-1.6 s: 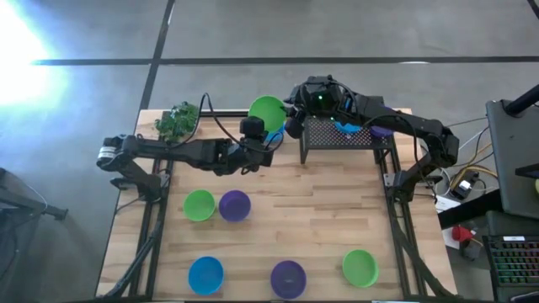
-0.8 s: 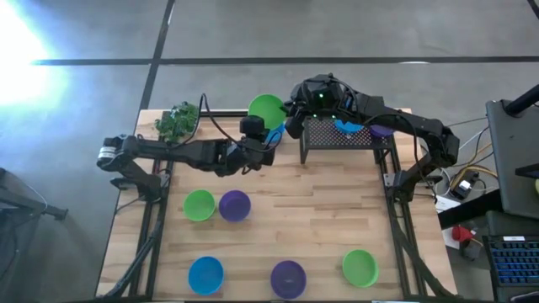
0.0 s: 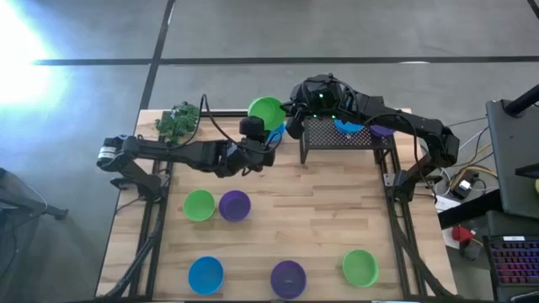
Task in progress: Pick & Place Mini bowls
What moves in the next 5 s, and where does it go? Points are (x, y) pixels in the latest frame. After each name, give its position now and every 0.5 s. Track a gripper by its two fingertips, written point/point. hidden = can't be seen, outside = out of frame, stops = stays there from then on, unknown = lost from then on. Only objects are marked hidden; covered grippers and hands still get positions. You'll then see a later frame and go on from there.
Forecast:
green mini bowl: (266, 114) (280, 108) (294, 104) (312, 115) stops
robot's right gripper: (282, 107)/(282, 107) (285, 102)/(285, 102) (308, 91)/(308, 91) (322, 105)/(322, 105) (324, 108)/(324, 108) (325, 107)/(326, 107) (326, 107)/(326, 107) (326, 107)/(329, 103) (317, 115)/(318, 112) (320, 119)/(322, 115) (325, 118)/(326, 115)

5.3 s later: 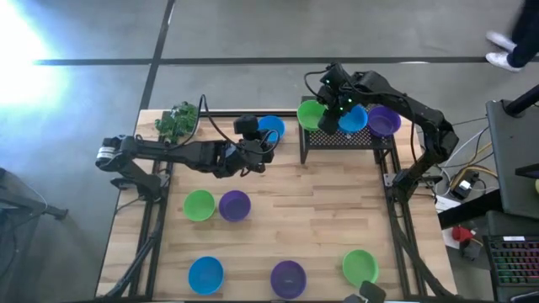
robot's left gripper: (267, 129)/(267, 133) (267, 129)/(267, 133) (267, 129)/(267, 133) (267, 129)/(267, 133) (265, 130)/(266, 134) (265, 130)/(266, 134) (265, 130)/(266, 135) (267, 134)/(268, 139) (272, 142)/(273, 147) stops
robot's right gripper: (325, 118)/(326, 115) (327, 116)/(329, 112) (324, 118)/(325, 116) (324, 120)/(325, 117) (326, 122)/(328, 119) (329, 118)/(330, 115) (337, 162)/(337, 158) (353, 208)/(352, 205) (356, 238)/(355, 234) (352, 249)/(351, 246) (352, 251)/(352, 248)

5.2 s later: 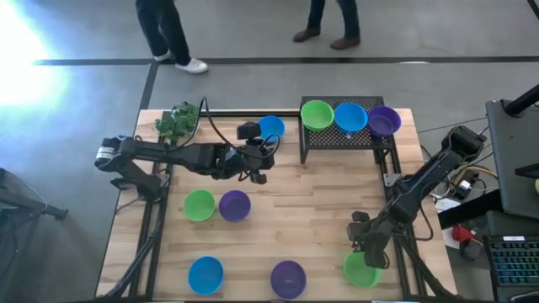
green mini bowl: (362, 269) (363, 273) (363, 272) (363, 272) (358, 269) (353, 266) (347, 263) (329, 230) (321, 185) (320, 143) (319, 115)
robot's right gripper: (354, 253)/(353, 249) (355, 258)/(354, 255) (356, 256)/(354, 252) (357, 256)/(356, 252) (357, 255)/(356, 251) (354, 252)/(354, 252) (343, 246)/(343, 246) (330, 214)/(330, 214) (327, 171)/(327, 171) (333, 120)/(333, 120) (328, 99)/(328, 99)

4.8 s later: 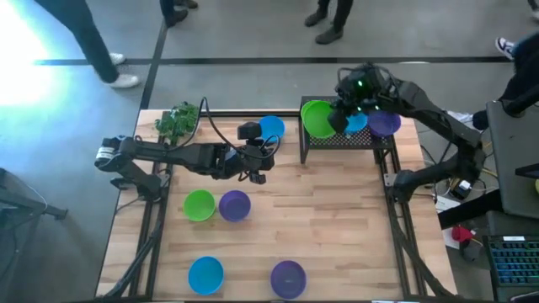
green mini bowl: (320, 120) (317, 109) (317, 110) (317, 111) (317, 113) stops
robot's left gripper: (272, 142)/(272, 147) (272, 142)/(272, 147) (272, 142)/(272, 147) (272, 142)/(272, 147) (272, 142)/(272, 147) (272, 142)/(272, 147) (272, 142)/(272, 147) (272, 142)/(272, 147) (270, 140)/(271, 145) (266, 132)/(267, 137) (265, 138)/(265, 143)
robot's right gripper: (330, 106)/(331, 106) (325, 96)/(325, 96) (326, 98)/(326, 98) (326, 100)/(326, 100) (325, 101)/(326, 100) (324, 100)/(328, 95) (327, 97)/(330, 93) (328, 102)/(330, 99) (329, 96)/(331, 93) (334, 98)/(335, 97) (334, 107)/(335, 104)

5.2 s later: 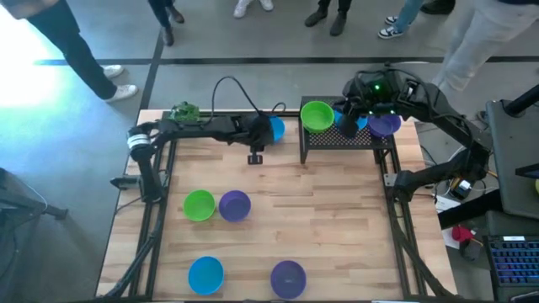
blue mini bowl: (270, 129) (270, 129) (270, 129) (271, 129) (271, 130) (271, 130) (271, 130) (268, 128) (267, 131) (277, 151) (294, 177)
robot's left gripper: (266, 141)/(266, 145) (267, 138)/(267, 142) (266, 137)/(266, 141) (265, 138)/(265, 142) (267, 137)/(267, 141) (267, 137)/(267, 141) (267, 138)/(267, 142) (266, 140)/(266, 140) (266, 139)/(266, 139) (275, 170)/(275, 170) (290, 195)/(290, 195)
robot's right gripper: (333, 108)/(334, 106) (333, 110)/(334, 108) (333, 110)/(334, 108) (333, 110)/(334, 108) (333, 110)/(334, 108) (333, 110)/(334, 108) (333, 110)/(334, 108) (333, 110)/(334, 108) (333, 110)/(334, 108) (332, 119)/(332, 117) (328, 132)/(328, 129)

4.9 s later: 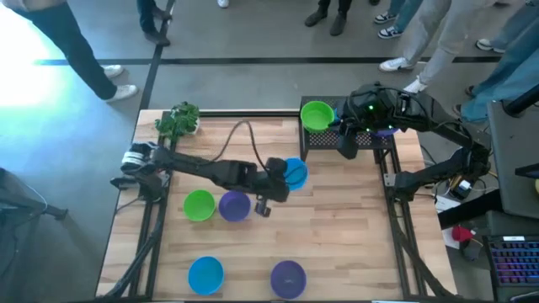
blue mini bowl: (291, 173) (303, 190) (306, 205) stops
robot's left gripper: (286, 191)/(286, 191) (296, 207)/(296, 207) (298, 218)/(298, 218) (299, 219)/(299, 219) (301, 218)/(300, 220) (304, 213)/(302, 216) (300, 193)/(299, 197) (288, 182)/(286, 186) (276, 178)/(275, 182) (271, 173)/(270, 177) (271, 173)/(270, 178)
robot's right gripper: (328, 129)/(329, 127) (329, 136)/(330, 133) (330, 136)/(331, 134) (331, 137)/(332, 135) (331, 137)/(332, 135) (332, 138)/(332, 136) (332, 162)/(332, 159) (330, 197)/(329, 194) (321, 197)/(321, 195) (316, 194)/(316, 190) (314, 192)/(316, 186)

